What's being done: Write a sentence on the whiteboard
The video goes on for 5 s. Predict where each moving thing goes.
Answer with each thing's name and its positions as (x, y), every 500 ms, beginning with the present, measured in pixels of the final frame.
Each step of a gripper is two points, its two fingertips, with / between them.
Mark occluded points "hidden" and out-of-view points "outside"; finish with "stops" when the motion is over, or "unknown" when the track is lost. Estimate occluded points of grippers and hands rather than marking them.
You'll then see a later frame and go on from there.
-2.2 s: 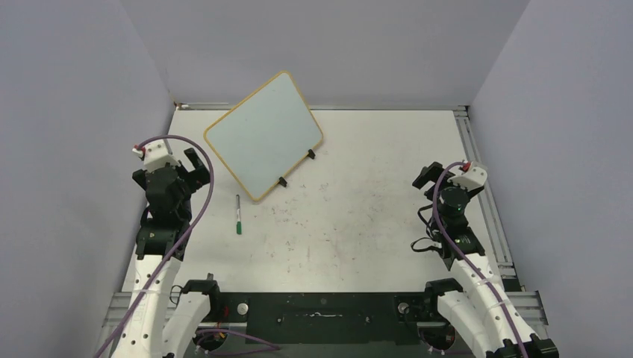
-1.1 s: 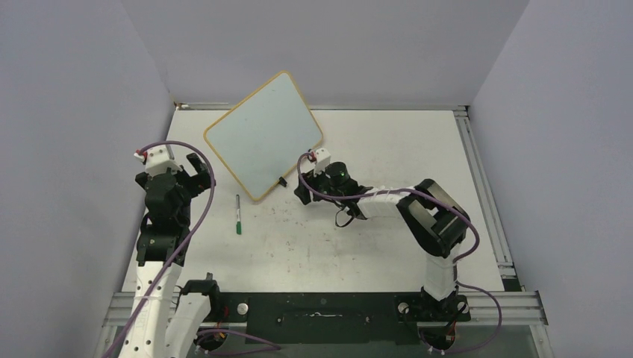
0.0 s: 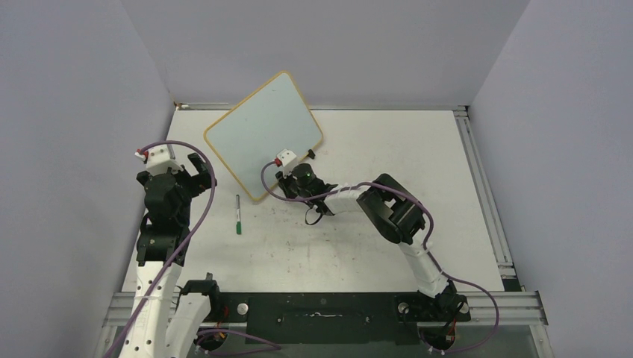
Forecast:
yellow-framed whiteboard: (264, 136) (278, 139) (300, 152) (313, 160) stops
white marker pen: (238, 211) (238, 211) (238, 211) (238, 211) (238, 211) hidden hidden hidden hidden (304, 191) (323, 223)
green marker cap: (238, 228) (238, 228) (238, 228) (238, 228) (238, 228) hidden hidden hidden hidden (290, 211) (306, 234)
robot's left gripper: (173, 175)/(205, 163) (173, 175)/(205, 163) (173, 174)/(206, 163) (176, 174)/(209, 163) (187, 177)/(218, 167) (220, 217)/(241, 207) (231, 235)/(242, 230) (234, 230)/(235, 229) (227, 193)/(229, 192) (287, 216)/(289, 217) (304, 240)/(305, 242)
robot's right gripper: (280, 185)/(284, 182) (280, 190)/(284, 188) (291, 202)/(296, 201) (299, 210)/(304, 211) (298, 225)/(323, 224) (306, 215)/(335, 209) (339, 184)/(366, 181) (343, 186)/(370, 184) (334, 174)/(356, 165) (328, 190)/(337, 180) (329, 221)/(338, 212)

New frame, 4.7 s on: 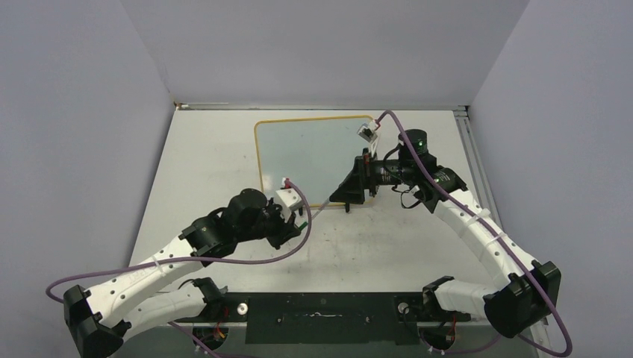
white marker pen: (318, 212) (326, 230) (328, 234) (329, 236) (329, 237) (331, 222) (332, 204) (332, 195) (332, 198) (332, 196) (337, 192)
green marker cap: (302, 226) (309, 239) (311, 243) (312, 245) (311, 246) (311, 226) (311, 201) (311, 188) (310, 192) (285, 183) (264, 174)
robot's left gripper: (298, 229)/(300, 231) (305, 241)/(306, 243) (307, 246)/(308, 248) (307, 247)/(308, 249) (306, 248)/(307, 250) (295, 228)/(308, 249) (292, 186)/(307, 195) (307, 181)/(311, 183) (309, 180)/(309, 180) (282, 171)/(282, 171) (265, 184)/(266, 183)
robot's right gripper: (330, 199)/(338, 188) (326, 228)/(333, 220) (320, 236)/(325, 230) (320, 240)/(323, 236) (322, 244)/(325, 241) (323, 234)/(324, 233) (328, 202)/(329, 200) (325, 196)/(326, 193) (325, 196)/(326, 194) (328, 198)/(329, 195) (339, 194)/(341, 192)

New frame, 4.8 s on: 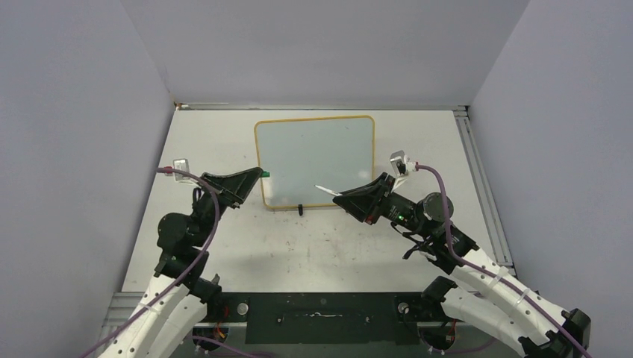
yellow-framed whiteboard: (315, 162) (315, 162) (315, 162) (315, 162) (315, 162) (315, 162) (314, 161) (312, 163) (315, 174) (321, 187) (324, 190)
white marker pen: (333, 193) (343, 191) (351, 190) (355, 188) (359, 188) stops
green marker cap: (264, 174) hidden hidden hidden hidden (246, 235) (246, 235) (246, 235) hidden hidden hidden
robot's left gripper: (260, 167)/(260, 167) (258, 225)/(261, 223) (238, 239)/(242, 237) (242, 230)/(259, 224) (294, 219)/(307, 216) (299, 214)/(307, 212) (296, 211)/(303, 209) (299, 210)/(303, 210) (300, 224)/(304, 224) (307, 242)/(311, 242) (307, 251)/(322, 252)
robot's right gripper: (335, 197)/(336, 195) (344, 191)/(347, 189) (350, 195)/(353, 193) (355, 194)/(358, 192) stops

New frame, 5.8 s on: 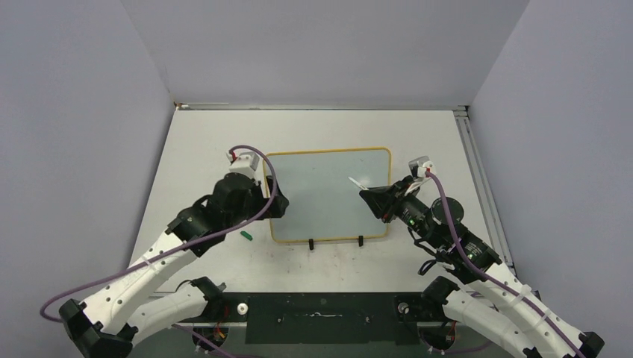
white marker pen: (363, 188) (362, 188) (362, 188) (358, 189) (340, 194) (321, 193) (298, 187) (293, 184) (291, 181) (290, 179) (291, 187)
robot's left gripper: (262, 203)/(288, 202) (261, 179)/(284, 180) (268, 177)/(289, 179) (273, 179)/(295, 182) (265, 174)/(285, 179) (270, 166)/(279, 169) (270, 164)/(275, 165) stops
robot's right gripper: (361, 191)/(365, 189) (360, 191)/(363, 190) (360, 191)/(364, 189) (360, 191)/(363, 189) (347, 191)/(350, 189) (309, 203)/(313, 200) (293, 189)/(297, 187) (290, 185)/(294, 182) (287, 183)/(291, 181) (289, 182)/(293, 179) (290, 194)/(293, 191)

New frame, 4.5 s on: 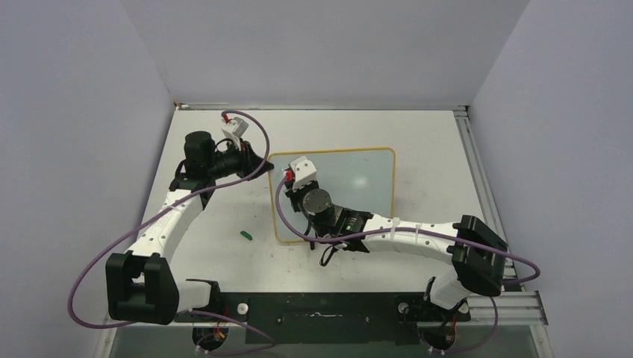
white marker pen: (290, 179) (291, 187) (292, 185) (288, 183) (288, 182) (296, 182) (298, 186) (292, 192) (291, 193) (290, 191) (298, 185)
robot's right gripper: (288, 182)/(292, 180) (289, 189)/(293, 187) (290, 194)/(293, 192) (286, 184)/(290, 181) (288, 183)/(292, 181) (296, 185)/(300, 183) (297, 191)/(301, 189) (292, 198)/(296, 196) (290, 199)/(294, 197) (285, 198)/(289, 196) (297, 190)/(301, 188)

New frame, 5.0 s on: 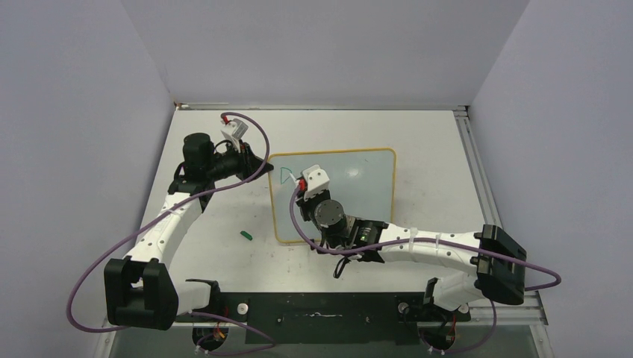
white marker pen: (299, 185) (301, 183) (302, 184) (303, 187) (303, 191) (304, 188) (305, 186) (308, 186) stops
robot's right gripper: (297, 190)/(302, 187) (300, 188)/(304, 186) (300, 190)/(304, 188) (303, 192)/(307, 190) (304, 201)/(308, 199) (305, 197)/(309, 195) (307, 193)/(311, 191) (308, 193)/(312, 191) (310, 195)/(315, 193) stops

